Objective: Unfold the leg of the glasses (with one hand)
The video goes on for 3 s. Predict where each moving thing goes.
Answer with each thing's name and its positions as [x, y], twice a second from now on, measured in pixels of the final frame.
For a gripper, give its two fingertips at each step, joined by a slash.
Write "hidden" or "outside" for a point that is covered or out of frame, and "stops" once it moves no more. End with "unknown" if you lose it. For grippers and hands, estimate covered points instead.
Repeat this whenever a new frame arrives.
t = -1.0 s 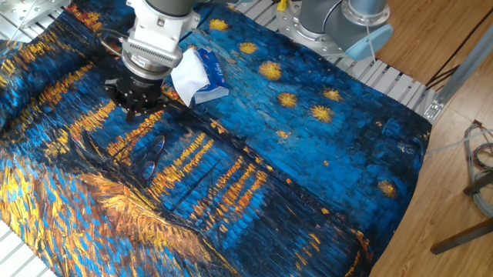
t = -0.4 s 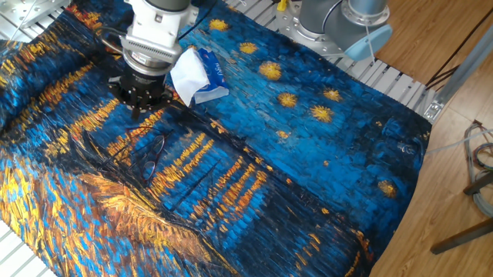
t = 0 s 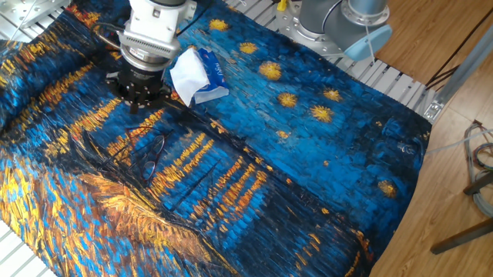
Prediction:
gripper: [134, 110]/[134, 110] [145, 106]/[144, 106] [168, 104]/[167, 104] [176, 103]/[176, 103] [168, 115]/[168, 114] [170, 118]/[170, 118] [177, 128]/[177, 127]

